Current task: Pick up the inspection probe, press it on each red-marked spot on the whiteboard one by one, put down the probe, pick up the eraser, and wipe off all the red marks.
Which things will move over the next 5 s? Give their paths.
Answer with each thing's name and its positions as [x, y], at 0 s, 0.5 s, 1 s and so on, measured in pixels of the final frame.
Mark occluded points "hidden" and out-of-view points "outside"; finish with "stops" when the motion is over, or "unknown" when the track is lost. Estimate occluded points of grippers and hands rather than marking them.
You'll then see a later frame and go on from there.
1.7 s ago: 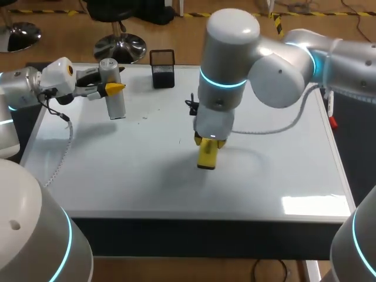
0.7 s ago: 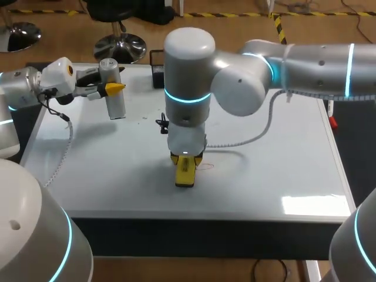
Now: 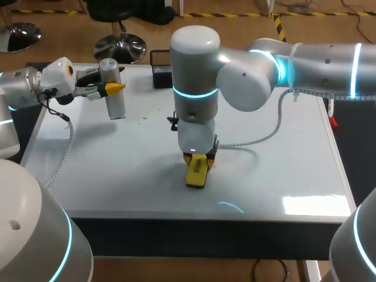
yellow whiteboard eraser: [199, 169] [213, 165] [217, 159] [212, 154] [201, 159] [189, 169] [195, 173] [208, 172] [223, 168] [230, 160] [244, 139]
robot's right gripper: [200, 164] [217, 162] [221, 157] [218, 143] [199, 155] [191, 163] [196, 169] [211, 168] [227, 165] [232, 154] [247, 133]

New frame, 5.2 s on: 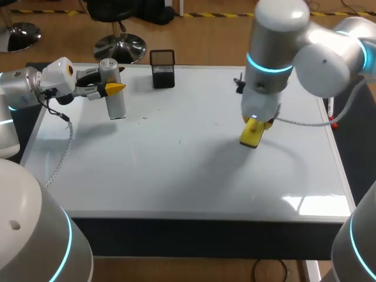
yellow whiteboard eraser: [254, 130] [266, 103] [254, 78] [231, 66] [213, 65] [205, 72] [206, 77] stops
robot's right gripper: [257, 124] [268, 97] [255, 72] [231, 59] [211, 60] [204, 69] [207, 72] [214, 70] [235, 67] [261, 60] [279, 53]

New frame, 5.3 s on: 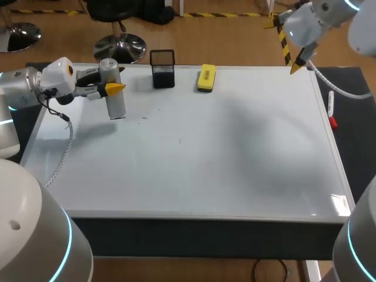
silver cylindrical inspection probe: [113, 89] [115, 88] [130, 62] [144, 39] [156, 28] [163, 27] [164, 30] [162, 37] [161, 45] [162, 53] [162, 54]
robot's left gripper: [119, 76] [121, 74] [136, 50] [152, 24] [165, 12] [171, 15] [171, 19] [169, 24] [168, 33] [168, 40] [168, 41]

